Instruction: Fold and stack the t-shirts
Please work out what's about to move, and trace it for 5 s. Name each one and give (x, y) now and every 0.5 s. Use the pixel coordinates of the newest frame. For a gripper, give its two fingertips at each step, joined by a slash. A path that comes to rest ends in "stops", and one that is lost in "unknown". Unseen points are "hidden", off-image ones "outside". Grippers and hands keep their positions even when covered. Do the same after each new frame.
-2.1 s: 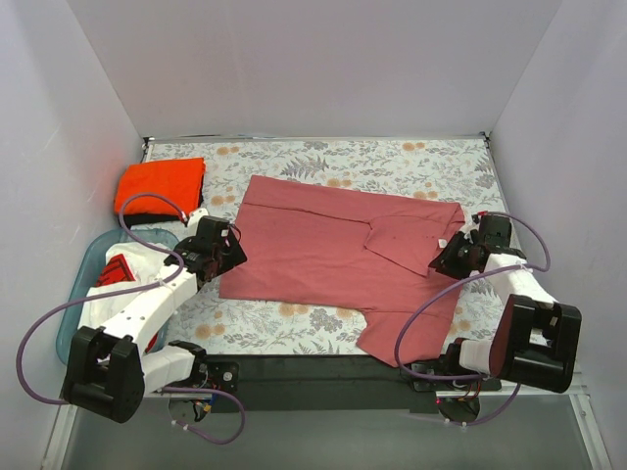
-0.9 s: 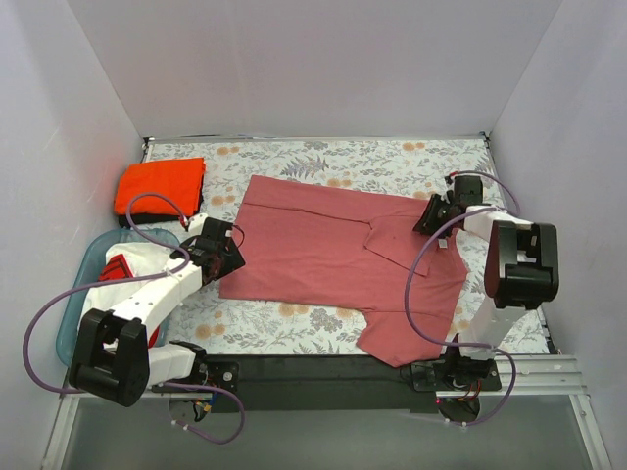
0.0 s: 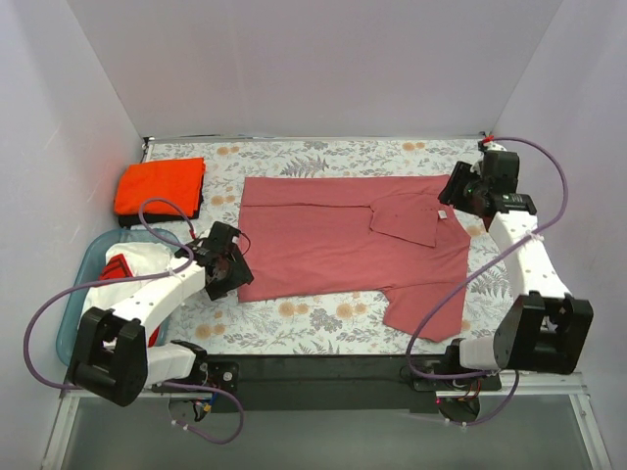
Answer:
dusty red t-shirt: (360, 247) (360, 247) (360, 247) (358, 247) (357, 247) (355, 239) (354, 231) (354, 226) stops
robot's left gripper: (226, 294)/(247, 283) (233, 304)/(248, 297) (238, 299)/(240, 298) (233, 294)/(235, 293) (232, 292)/(235, 290) (230, 289)/(233, 288) (228, 259)/(230, 258) (231, 240)/(233, 238) (232, 225)/(234, 224) (222, 228)/(240, 220) (222, 255)/(245, 246)
robot's right gripper: (440, 197)/(455, 202) (438, 232)/(457, 238) (438, 242)/(469, 253) (454, 269)/(470, 278) (454, 286)/(462, 292) (457, 288)/(457, 288) (465, 249)/(465, 249) (454, 236)/(454, 236) (456, 238)/(456, 238) (447, 225)/(463, 232) (429, 267)/(446, 272)

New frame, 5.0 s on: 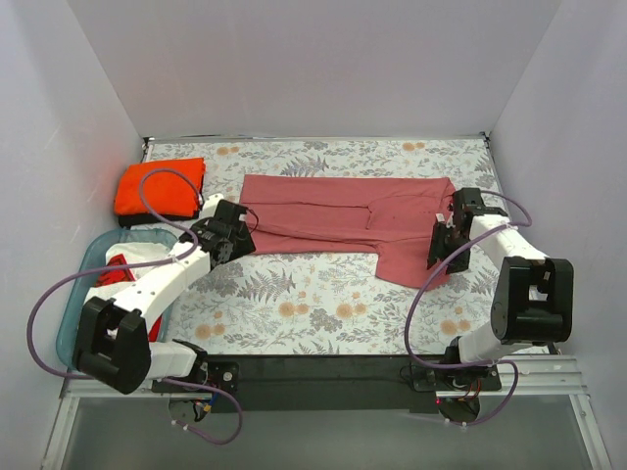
dusty red t-shirt: (354, 223) (354, 223) (351, 217) (350, 214) (350, 214) (350, 214) (350, 214) (350, 216) (349, 223) (355, 244) (357, 250)
robot's left gripper: (222, 255)/(245, 246) (219, 267)/(241, 257) (218, 265)/(239, 255) (217, 267)/(239, 257) (218, 268)/(239, 258) (214, 266)/(233, 252) (225, 258)/(242, 245) (230, 257)/(244, 244) (233, 260)/(235, 259) (227, 305)/(235, 297) (229, 265)/(238, 257)
robot's right gripper: (429, 267)/(446, 272) (435, 279)/(436, 279) (431, 213)/(431, 213) (423, 188)/(423, 188) (427, 191)/(438, 196) (457, 240)/(468, 255) (452, 235)/(460, 249) (452, 234)/(459, 247) (459, 246)/(459, 246) (475, 263)/(481, 272) (451, 241)/(459, 247)

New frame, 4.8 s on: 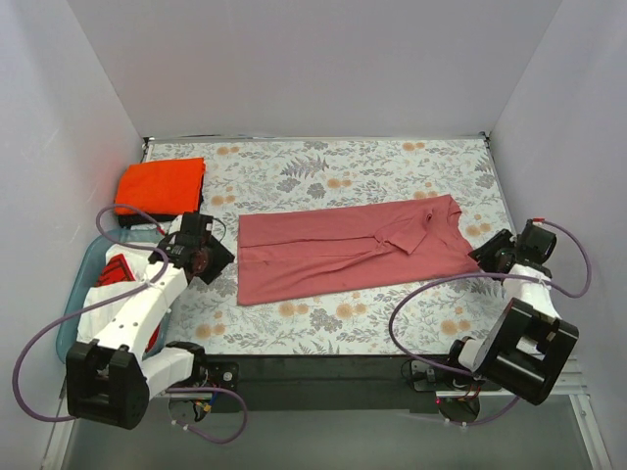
robot's left gripper: (220, 273)/(231, 262) (235, 265)/(245, 258) (236, 265)/(238, 264) (228, 269)/(232, 266) (220, 259)/(239, 246) (235, 255)/(255, 245) (279, 244)/(301, 240) (328, 254)/(350, 253) (309, 272)/(331, 271) (303, 272)/(325, 270) (279, 254)/(301, 249)
robot's right gripper: (471, 254)/(479, 262) (424, 245)/(431, 250) (424, 247)/(431, 252) (426, 247)/(432, 252) (422, 246)/(429, 252) (430, 225)/(438, 231) (436, 218)/(444, 222) (427, 215)/(434, 219) (430, 207)/(437, 210) (446, 204)/(453, 208) (421, 209)/(425, 214)

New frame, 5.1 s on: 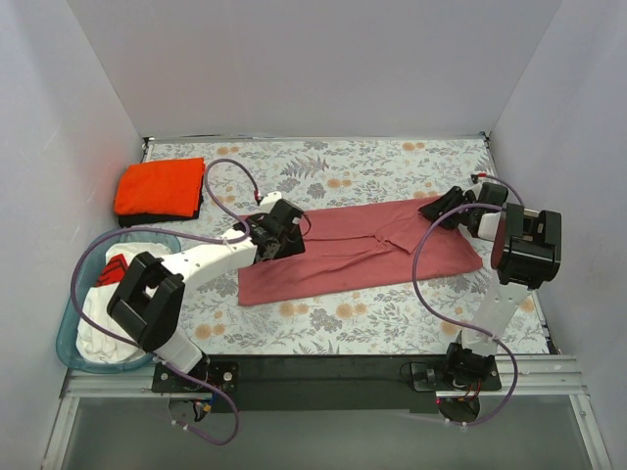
dusty red t-shirt: (357, 250) (357, 250) (353, 248) (345, 247) (341, 249) (340, 247) (340, 247) (342, 246) (346, 244) stops
robot's left gripper: (277, 252)/(298, 247) (264, 231)/(282, 227) (268, 229)/(283, 228) (272, 283)/(287, 280) (297, 326)/(315, 320) (304, 293)/(326, 286) (263, 299)/(287, 292) (260, 304)/(283, 297) (265, 313)/(288, 305) (270, 318)/(293, 312) (274, 321)/(297, 316)
robot's right gripper: (421, 209)/(426, 214) (427, 206)/(433, 211) (419, 240)/(422, 243) (395, 195)/(398, 197) (356, 173)/(359, 175) (373, 183)/(379, 186) (370, 271)/(375, 272) (379, 269)/(384, 270) (392, 267)/(402, 269) (398, 322)/(408, 324) (393, 329)/(401, 330)

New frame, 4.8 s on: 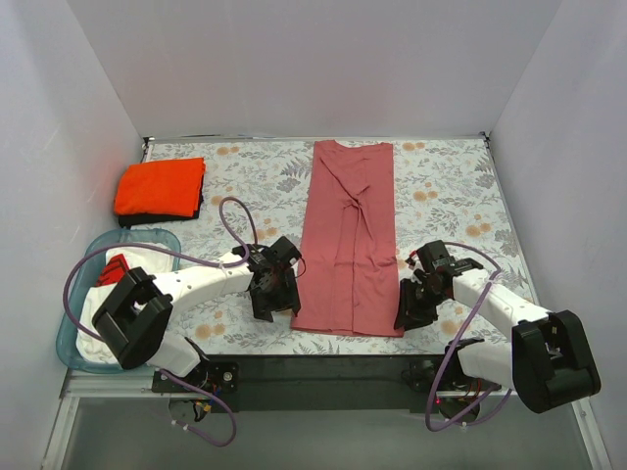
dusty red t-shirt: (350, 242) (350, 242) (350, 242) (347, 248) (345, 242) (343, 233) (340, 224) stops
robot's left gripper: (273, 320)/(296, 315) (275, 322)/(298, 317) (286, 320)/(301, 318) (291, 327)/(294, 327) (292, 333)/(295, 333) (292, 242)/(294, 241) (295, 219)/(297, 218) (290, 224)/(294, 223) (283, 225)/(302, 220) (309, 268)/(318, 267) (309, 271)/(317, 270)
robot's right gripper: (395, 327)/(403, 328) (398, 331)/(398, 331) (398, 331)/(398, 331) (397, 334)/(397, 334) (393, 332)/(393, 332) (388, 239)/(388, 239) (393, 228)/(393, 228) (386, 224)/(386, 224) (380, 221)/(386, 221) (350, 244)/(352, 244) (342, 241)/(343, 241)

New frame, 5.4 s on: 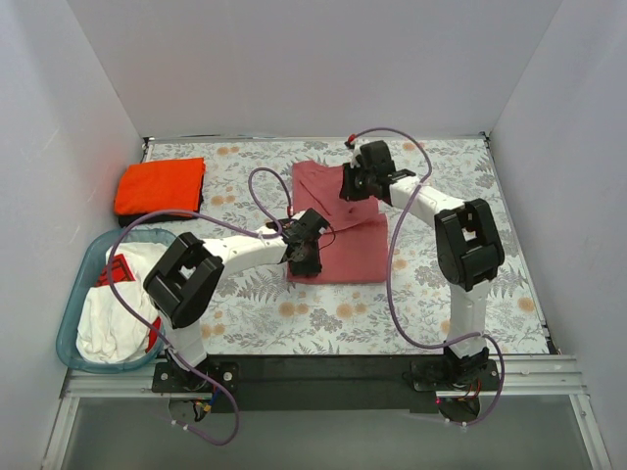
robot's left gripper: (308, 275)/(316, 273) (298, 275)/(307, 273) (291, 283)/(299, 281) (288, 285)/(296, 283) (288, 276)/(293, 274) (287, 291)/(291, 288) (285, 241)/(290, 236) (285, 232)/(290, 226) (273, 249)/(292, 242) (260, 292)/(286, 286) (263, 293)/(288, 289)
robot's right gripper: (341, 196)/(343, 196) (328, 237)/(330, 236) (318, 250)/(319, 249) (336, 196)/(337, 196) (353, 266)/(354, 267) (373, 290)/(373, 290) (375, 225)/(375, 225) (376, 227)/(377, 228) (384, 238)/(393, 239) (381, 294)/(395, 293) (379, 296)/(392, 296)

